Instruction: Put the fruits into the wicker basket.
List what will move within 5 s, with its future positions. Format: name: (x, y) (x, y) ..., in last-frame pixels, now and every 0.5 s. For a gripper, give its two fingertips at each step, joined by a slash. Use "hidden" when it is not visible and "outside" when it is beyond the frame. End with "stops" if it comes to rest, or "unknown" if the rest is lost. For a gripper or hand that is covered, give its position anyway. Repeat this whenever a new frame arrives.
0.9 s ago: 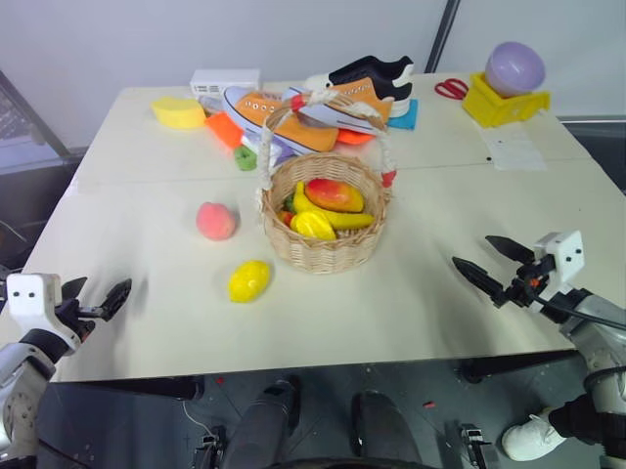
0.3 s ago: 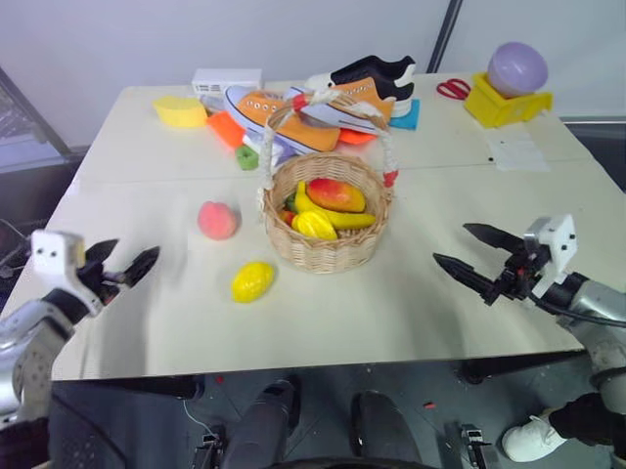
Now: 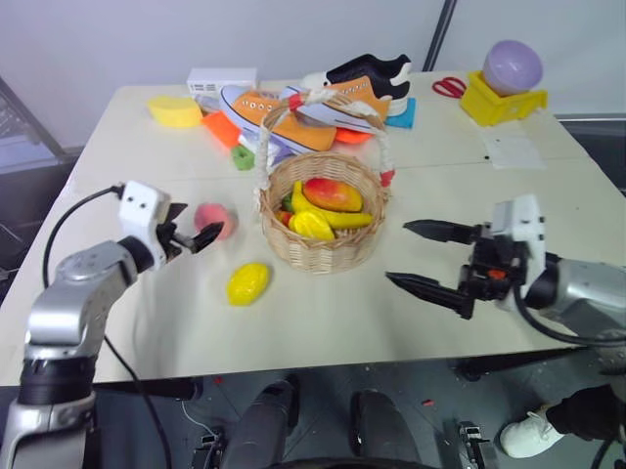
pink peach: (216, 221) (216, 221) (214, 219) (265, 180) (325, 189) (324, 191) (324, 193) stops
yellow lemon: (249, 281) (249, 281) (249, 281) (257, 280) (254, 281) (253, 281) (251, 281) (286, 245) (329, 200) (348, 220) (352, 225)
left gripper: (224, 222)/(188, 204) (232, 220)/(199, 205) (225, 224)/(201, 210) (276, 196)/(250, 167) (329, 216)/(305, 185) (296, 258)/(273, 224) (263, 299)/(242, 264) (297, 262)/(275, 231) (340, 215)/(317, 187) (318, 212)/(295, 179) (306, 226)/(279, 188)
right gripper: (385, 274)/(403, 226) (351, 296)/(365, 241) (345, 296)/(361, 241) (365, 273)/(384, 219) (369, 263)/(390, 213) (358, 270)/(377, 216) (347, 277)/(364, 220) (350, 274)/(367, 219) (353, 271)/(371, 217) (373, 223)/(405, 188) (378, 178)/(399, 166)

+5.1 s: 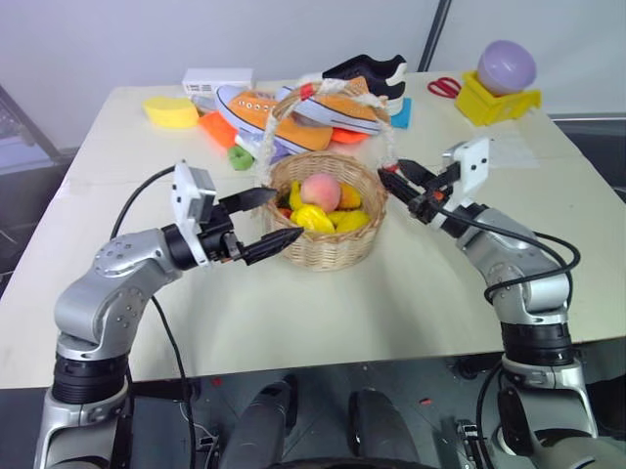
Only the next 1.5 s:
pink peach: (320, 193) (397, 158) (518, 151) (515, 151)
yellow lemon: (352, 225) (419, 200) (508, 193) (507, 193)
wicker basket: (324, 196) (414, 171) (519, 166) (516, 167)
left gripper: (304, 229)/(277, 191) (321, 232)/(296, 194) (327, 230)/(303, 193) (301, 228)/(276, 194)
right gripper: (378, 170)/(395, 162) (480, 155)/(494, 153) (581, 171)/(602, 168) (560, 204)/(614, 189)

